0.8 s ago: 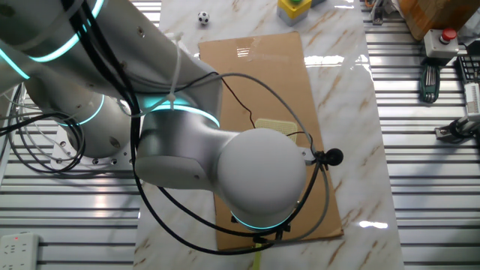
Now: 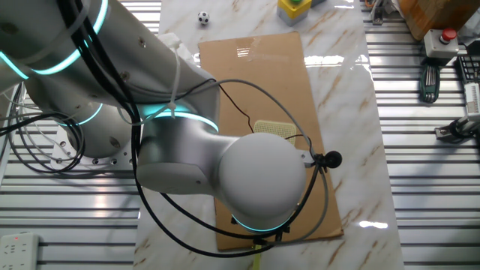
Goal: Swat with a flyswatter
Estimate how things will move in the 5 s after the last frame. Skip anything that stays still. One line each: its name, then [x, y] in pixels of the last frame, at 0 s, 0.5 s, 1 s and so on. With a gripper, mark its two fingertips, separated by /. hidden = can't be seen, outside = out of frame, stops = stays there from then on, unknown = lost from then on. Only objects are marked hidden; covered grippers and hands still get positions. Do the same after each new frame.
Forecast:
gripper: [260, 224]/[264, 225] [260, 225]/[264, 225] [260, 225]/[263, 225] [259, 225]/[264, 226] [253, 224]/[270, 226] [253, 224]/[270, 227] [256, 217]/[272, 222] [257, 217]/[273, 222] [256, 216]/[273, 222] [256, 216]/[273, 222] [269, 200]/[277, 204]

